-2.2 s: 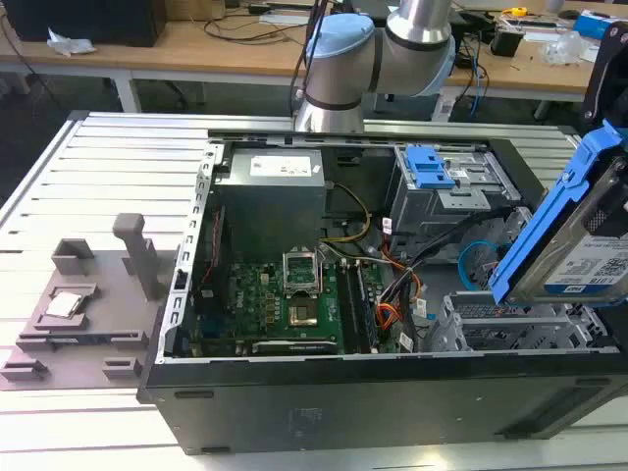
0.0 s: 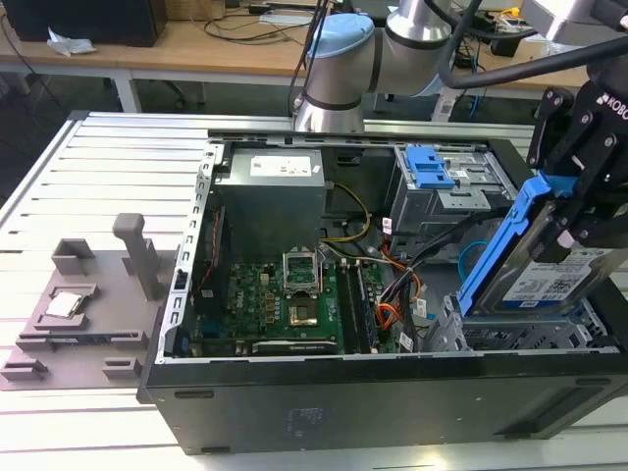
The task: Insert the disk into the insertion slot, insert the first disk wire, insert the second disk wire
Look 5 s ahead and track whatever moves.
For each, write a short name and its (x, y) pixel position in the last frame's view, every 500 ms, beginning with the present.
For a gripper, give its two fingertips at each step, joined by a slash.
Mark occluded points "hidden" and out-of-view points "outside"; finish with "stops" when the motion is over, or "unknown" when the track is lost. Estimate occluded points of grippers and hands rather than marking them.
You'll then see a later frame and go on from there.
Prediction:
hard disk in blue caddy: (555, 249) (553, 251) (551, 253) (548, 256) (543, 261) (539, 266) (534, 272) (529, 277) (524, 282) (521, 287) (515, 296)
gripper: (527, 228)/(541, 254) (522, 232)/(536, 257) (521, 233)/(534, 258) (518, 236)/(531, 261) (515, 241)/(528, 266) (511, 247)/(523, 272) (507, 253)/(520, 277) (503, 259)/(515, 284) (501, 264)/(512, 288) stops

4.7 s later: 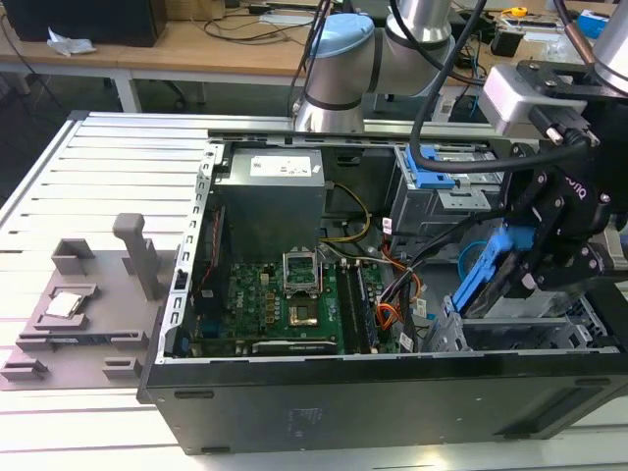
hard disk in blue caddy: (520, 288) (512, 300) (503, 312) (496, 322) stops
gripper: (500, 264)/(512, 289) (499, 260)/(514, 292) (502, 269)/(509, 284) (505, 276)/(506, 277) (505, 276)/(505, 277) (505, 276)/(505, 277) (509, 276)/(509, 277) (518, 276)/(518, 277) (531, 275)/(532, 275) (542, 272)/(542, 273) (540, 264)/(540, 265)

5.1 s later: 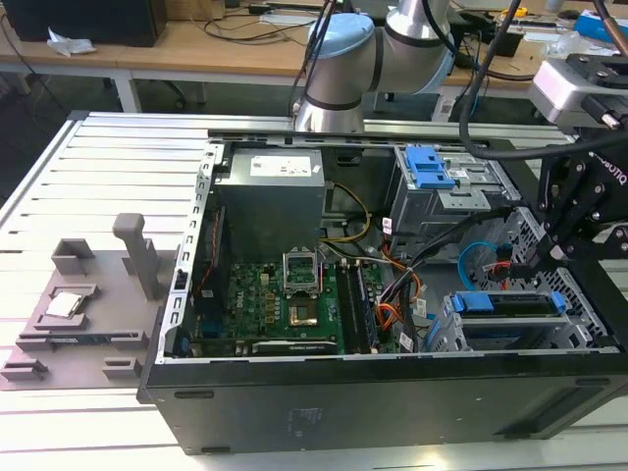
gripper: (539, 262)/(539, 262) (536, 258)/(536, 258) (535, 259)/(535, 259) (531, 254)/(538, 265) (529, 249)/(541, 271) (523, 248)/(535, 269) (517, 255)/(528, 276) (517, 258)/(528, 280) (519, 262)/(530, 283) (522, 269)/(527, 278) (524, 272)/(527, 277)

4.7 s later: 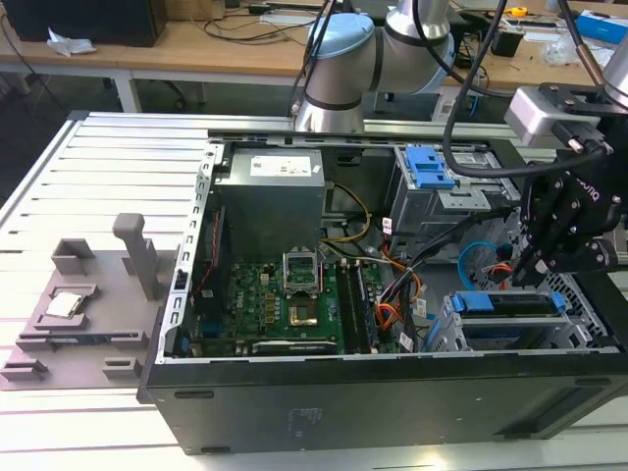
red and orange power wire with black plug: (507, 275) (507, 275) (511, 278) (518, 283) (517, 282) (515, 281) (514, 281) stops
gripper: (523, 271)/(526, 277) (524, 272)/(527, 277) (536, 273)/(539, 278) (542, 284)/(545, 290) (546, 291)/(549, 296) (544, 295)/(548, 301) (541, 291)/(544, 297) (534, 282)/(537, 288) (530, 283)/(533, 289) (529, 285)/(531, 290) (527, 288)/(530, 293)

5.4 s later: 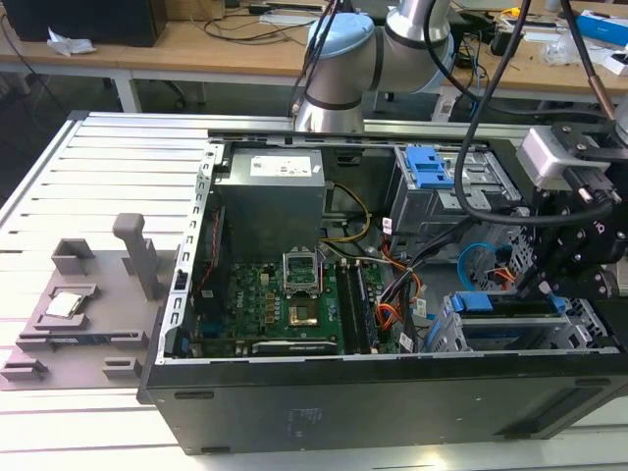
gripper: (526, 290)/(528, 295) (525, 290)/(528, 295) (525, 286)/(530, 298) (536, 271)/(542, 283) (550, 261)/(550, 261) (553, 257)/(553, 258) (553, 257)/(553, 258) (553, 257)/(553, 258) (548, 251)/(555, 263) (529, 243)/(535, 254) (503, 241)/(509, 252)

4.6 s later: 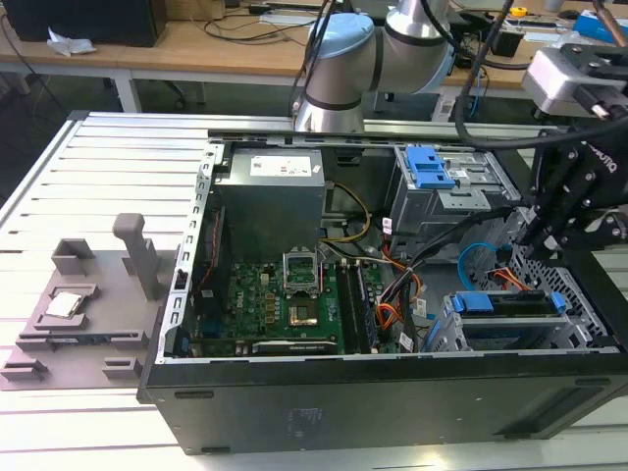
blue data wire with black plug: (481, 262) (481, 262) (481, 263) (483, 265) (484, 268) (486, 270) (486, 274) stops
gripper: (524, 241)/(530, 253) (502, 241)/(508, 253) (496, 245)/(502, 256) (497, 248)/(500, 253) (498, 249)/(500, 254) (508, 271)/(510, 276) (509, 281)/(512, 287) (511, 285)/(514, 290) (511, 288)/(514, 294) stops

